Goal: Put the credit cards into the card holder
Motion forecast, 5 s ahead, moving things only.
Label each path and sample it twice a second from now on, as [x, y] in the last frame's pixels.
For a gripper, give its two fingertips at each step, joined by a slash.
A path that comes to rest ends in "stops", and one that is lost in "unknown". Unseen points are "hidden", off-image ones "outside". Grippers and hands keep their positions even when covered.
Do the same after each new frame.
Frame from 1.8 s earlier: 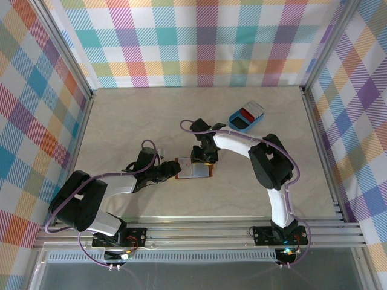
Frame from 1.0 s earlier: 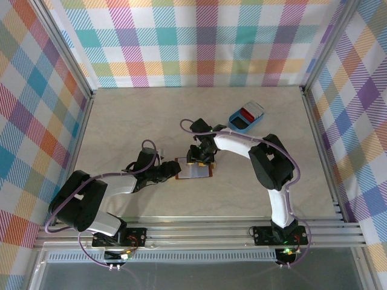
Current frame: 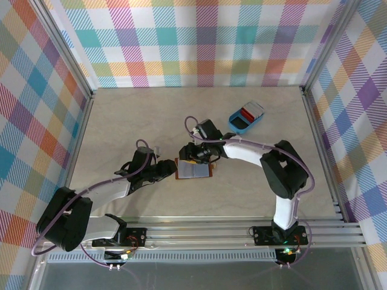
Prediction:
robot's left gripper: [170, 170]/[176, 167] [174, 166]/[180, 164] [177, 161]/[188, 160] [177, 160]/[188, 160] [177, 160]/[188, 160] [173, 165]/[184, 163] [173, 167]/[183, 165] [179, 165]/[190, 164] [181, 160]/[192, 161] [183, 160]/[193, 160] [185, 158]/[195, 158]
robot's right gripper: [180, 159]/[187, 160] [199, 146]/[210, 142] [223, 140]/[240, 135] [225, 142]/[243, 136] [227, 144]/[243, 138] [220, 152]/[235, 145] [222, 153]/[238, 144] [239, 128]/[254, 115] [244, 121]/[255, 106] [249, 112]/[254, 103] [250, 110]/[252, 106]

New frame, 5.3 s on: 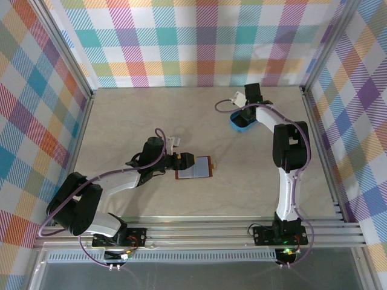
red and white credit card: hidden hidden [215, 132] [207, 129] [199, 127] [191, 124] [186, 123] [189, 123] [191, 123] [191, 128] [191, 134]
robot's left gripper: [185, 158]/[195, 159] [185, 156]/[194, 156] [178, 141]/[183, 135] [190, 145]/[192, 138] [193, 139]/[193, 139] [187, 128]/[187, 128] [182, 127]/[182, 127] [184, 128]/[184, 128] [187, 128]/[187, 128] [183, 138]/[186, 133] [185, 133]/[189, 128]
robot's right gripper: [249, 109]/[250, 107] [246, 106]/[246, 106] [220, 134]/[220, 134] [205, 140]/[205, 140] [197, 148]/[199, 138] [192, 141]/[199, 134] [191, 130]/[192, 132] [196, 127]/[196, 130] [195, 130]/[196, 133] [196, 131]/[196, 131] [194, 136]/[194, 136]

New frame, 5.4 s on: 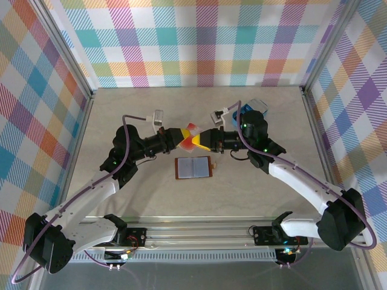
red and white credit card: [190, 138] [185, 134] [190, 134] [201, 149] [200, 158] [195, 165] [196, 164] [195, 165] [194, 166] [192, 167] [189, 167]
robot's left gripper: [189, 133]/[189, 133] [183, 131]/[183, 130] [182, 132]/[183, 128] [174, 159]/[182, 152] [178, 167]/[186, 161] stops
robot's right gripper: [193, 140]/[193, 141] [192, 136]/[193, 138] [192, 136]/[192, 136] [209, 151]/[210, 151] [205, 158]/[205, 158] [200, 166]/[200, 166] [200, 166]/[200, 166] [199, 166]/[199, 166] [198, 167]/[199, 168] [196, 169]/[196, 169] [193, 169]/[193, 169]

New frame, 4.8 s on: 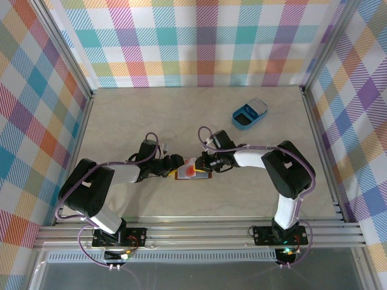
brown leather card holder: [193, 169] [193, 170] [193, 169] [196, 170] [196, 170] [194, 170] [194, 170] [194, 169] [197, 169] [200, 169] [201, 168]
robot's left gripper: [178, 169]/[185, 164] [178, 168]/[185, 163] [178, 168]/[185, 163] [178, 165]/[186, 161] [175, 165]/[184, 161] [176, 165]/[187, 162] [173, 166]/[187, 164] [176, 166]/[189, 164] [180, 160]/[191, 157] [196, 165]/[206, 160] [200, 167]/[209, 162]
robot's right gripper: [195, 169]/[195, 169] [191, 171]/[191, 171] [189, 170]/[190, 171] [204, 161]/[213, 163] [211, 169]/[220, 169] [218, 169]/[218, 169] [216, 169]/[216, 169] [214, 169]/[215, 169] [214, 168]/[214, 168] [214, 168]/[214, 168] [217, 167]/[220, 167]

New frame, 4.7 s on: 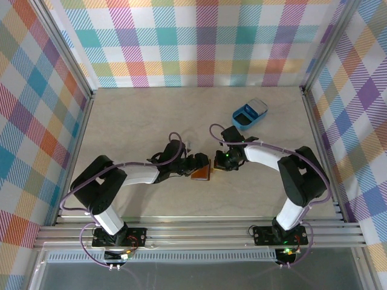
robot's left gripper: [200, 167]/[209, 163] [200, 167]/[209, 162] [200, 166]/[208, 162] [196, 161]/[202, 159] [194, 159]/[194, 159] [198, 164]/[198, 164] stops
robot's right gripper: [217, 168]/[217, 168] [215, 165]/[220, 166] [218, 166]/[218, 166] [218, 167]/[219, 167] [218, 167]/[219, 167] [215, 161]/[215, 161] [209, 164]/[209, 164] [209, 164]/[209, 164] [207, 165]/[208, 165] stops

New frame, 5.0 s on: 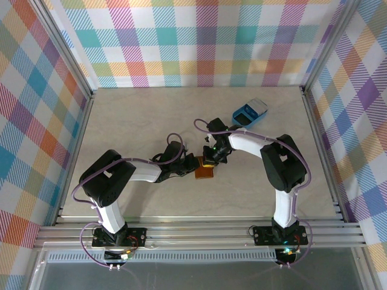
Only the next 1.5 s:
robot's left gripper: [200, 165]/[200, 165] [190, 159]/[193, 158] [128, 136]/[150, 132] [120, 150]/[141, 148]
robot's right gripper: [205, 166]/[206, 166] [207, 147]/[219, 149] [251, 145]/[271, 145] [254, 142]/[274, 140]

